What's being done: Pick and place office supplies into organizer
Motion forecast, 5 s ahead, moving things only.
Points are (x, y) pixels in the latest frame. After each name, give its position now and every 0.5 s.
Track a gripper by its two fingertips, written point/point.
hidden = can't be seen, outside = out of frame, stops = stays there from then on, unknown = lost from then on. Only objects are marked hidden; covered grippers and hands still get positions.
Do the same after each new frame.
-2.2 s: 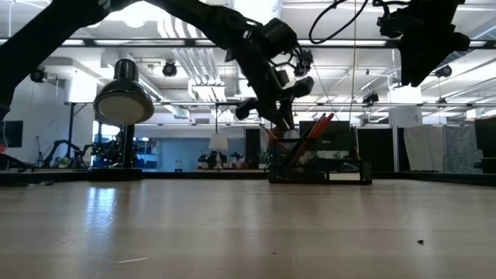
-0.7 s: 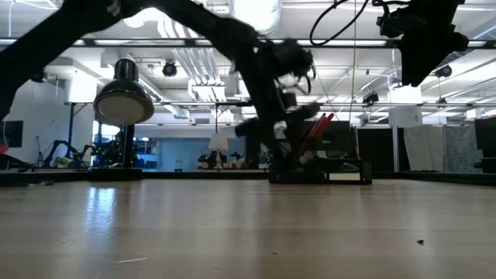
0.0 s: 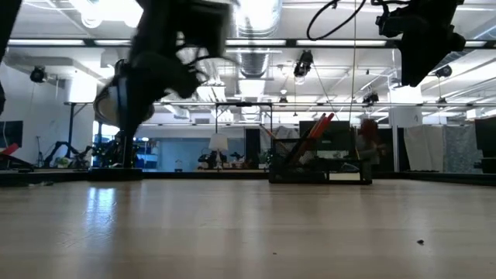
robot's left gripper: (125, 137)/(130, 137) outside outside (60, 164)/(74, 168) (154, 111)/(165, 106) (130, 132)/(143, 132) (114, 138)/(122, 144) (36, 141)/(48, 145) outside outside outside/(1, 191)
robot's right gripper: (405, 86)/(411, 87) (405, 86)/(411, 87) (403, 86)/(409, 87) (397, 84)/(403, 86) (394, 84)/(401, 86) (393, 83)/(400, 85) (389, 86)/(396, 87) (388, 87)/(396, 89) stops

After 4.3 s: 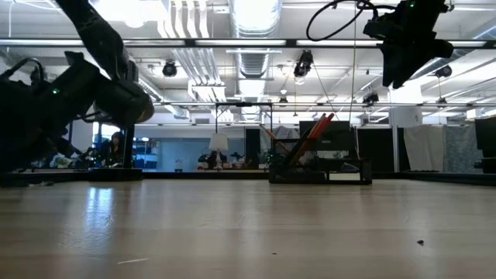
robot's left gripper: outside outside outside (12, 188)/(24, 190) (19, 187)/(33, 190) (28, 186)/(41, 189) (16, 182)/(30, 186) outside/(12, 185) outside/(13, 189) outside/(5, 186) outside

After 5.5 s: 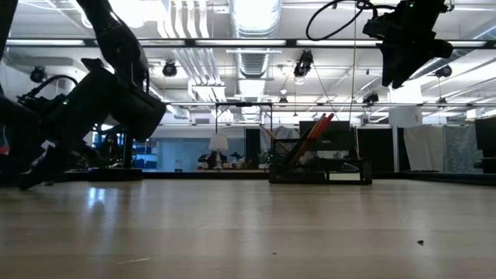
robot's left gripper: outside/(18, 194) (6, 183)/(25, 186) (4, 174)/(12, 175) outside outside outside outside outside outside/(2, 188) outside outside

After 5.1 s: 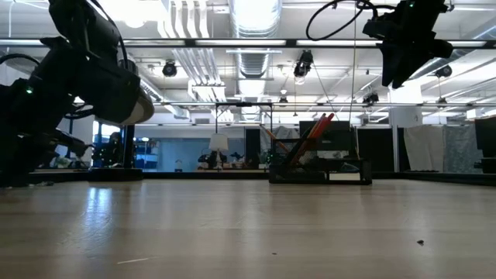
small metal clip: (7, 188) (15, 188) (16, 188) (17, 188) (18, 188) (18, 188) (18, 188) (19, 188) (21, 188) (25, 188) (37, 187)
robot's left gripper: outside outside/(2, 188) outside/(15, 187) outside/(16, 186) outside/(18, 182) (10, 187)/(27, 186) (7, 188)/(23, 188) (6, 190)/(22, 190) (12, 192)/(22, 192) (15, 191)/(21, 191) (26, 191)/(33, 191)

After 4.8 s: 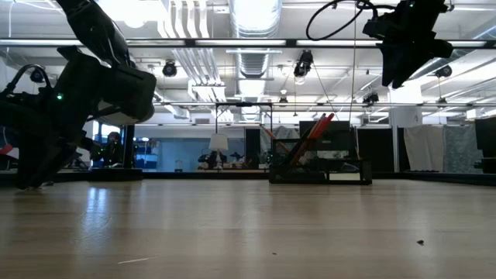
small metal clip: (28, 188) (50, 186) (106, 166) (167, 143) (229, 118) (258, 113) (287, 148) (290, 161) (291, 163) hidden hidden
robot's left gripper: (23, 190)/(31, 190) (47, 190)/(54, 189) (107, 165)/(111, 164) (168, 143)/(170, 142) (233, 120)/(234, 118) (259, 115)/(261, 113) (288, 148)/(290, 146) (289, 160)/(291, 158) (286, 159)/(290, 155) (283, 164)/(290, 158) (279, 161)/(293, 149)

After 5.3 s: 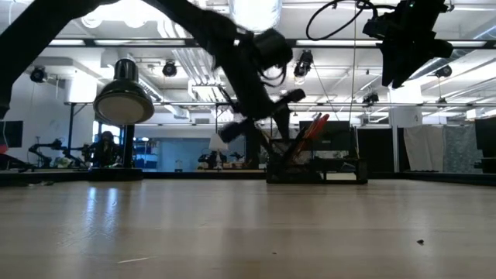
robot's left gripper: (276, 154)/(289, 146) (191, 135)/(196, 135) (129, 126)/(138, 131) (87, 137)/(112, 141) (41, 146)/(68, 150) (26, 155)/(51, 160) (30, 150)/(32, 150) (38, 152)/(38, 152) (7, 157)/(8, 157) (32, 178)/(32, 178) (43, 185)/(43, 185)

